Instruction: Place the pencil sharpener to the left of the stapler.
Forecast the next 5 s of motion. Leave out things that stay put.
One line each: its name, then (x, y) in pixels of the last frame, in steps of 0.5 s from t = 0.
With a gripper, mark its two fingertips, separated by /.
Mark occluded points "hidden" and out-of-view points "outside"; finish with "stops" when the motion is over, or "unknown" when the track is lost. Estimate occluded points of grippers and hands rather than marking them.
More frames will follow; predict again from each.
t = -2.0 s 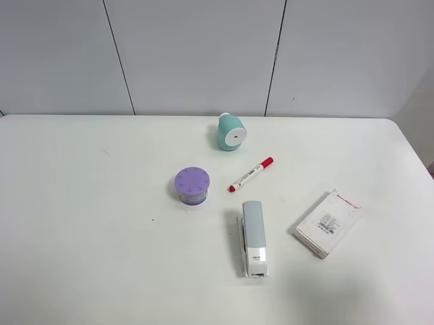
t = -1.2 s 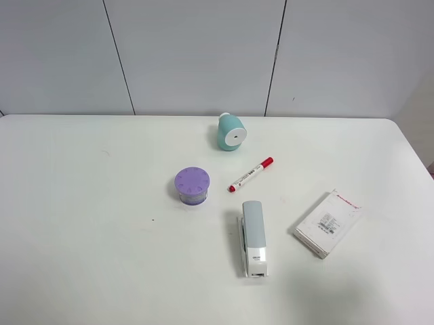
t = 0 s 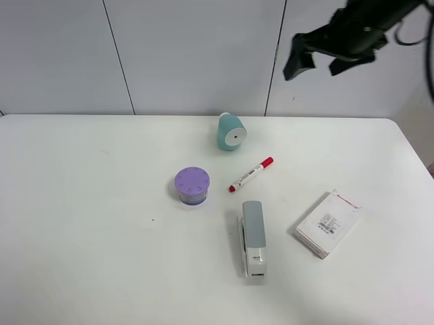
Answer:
teal pencil sharpener: (231, 132) (231, 132) (231, 132) (231, 132) (231, 132) (231, 132) (231, 132) (230, 133) (229, 131) (224, 124) (187, 119)
black robot gripper: (287, 79)/(333, 74) (242, 104)/(282, 100) (225, 121)/(260, 117) (217, 130)/(252, 124) (213, 133)/(248, 127) (211, 135)/(246, 129) (210, 137)/(246, 131) (212, 139)/(244, 133) (214, 136)/(241, 130) (208, 130)/(237, 123) (168, 127)/(201, 118)

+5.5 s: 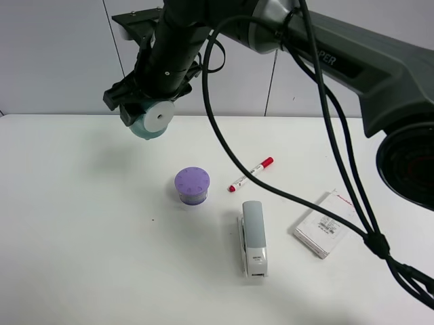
teal pencil sharpener: (151, 115) (133, 138) (132, 128) (180, 154) (205, 217) (218, 230) (216, 235) (213, 234) (215, 236) stops
black robot gripper: (129, 125)/(167, 114) (108, 154)/(151, 138) (105, 147)/(153, 128) (153, 174)/(202, 154) (194, 238)/(229, 221) (201, 246)/(240, 233) (196, 248)/(236, 237) (193, 249)/(233, 237) stops

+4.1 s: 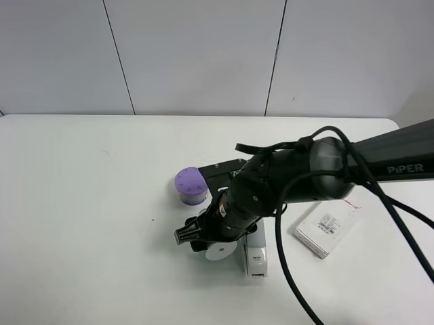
black robot gripper: (195, 251)/(235, 239) (194, 251)/(234, 239) (194, 251)/(234, 240) (193, 252)/(237, 239) (192, 252)/(241, 238) (180, 237)/(233, 222) (179, 171)/(235, 157) (198, 88)/(252, 78) outside outside outside

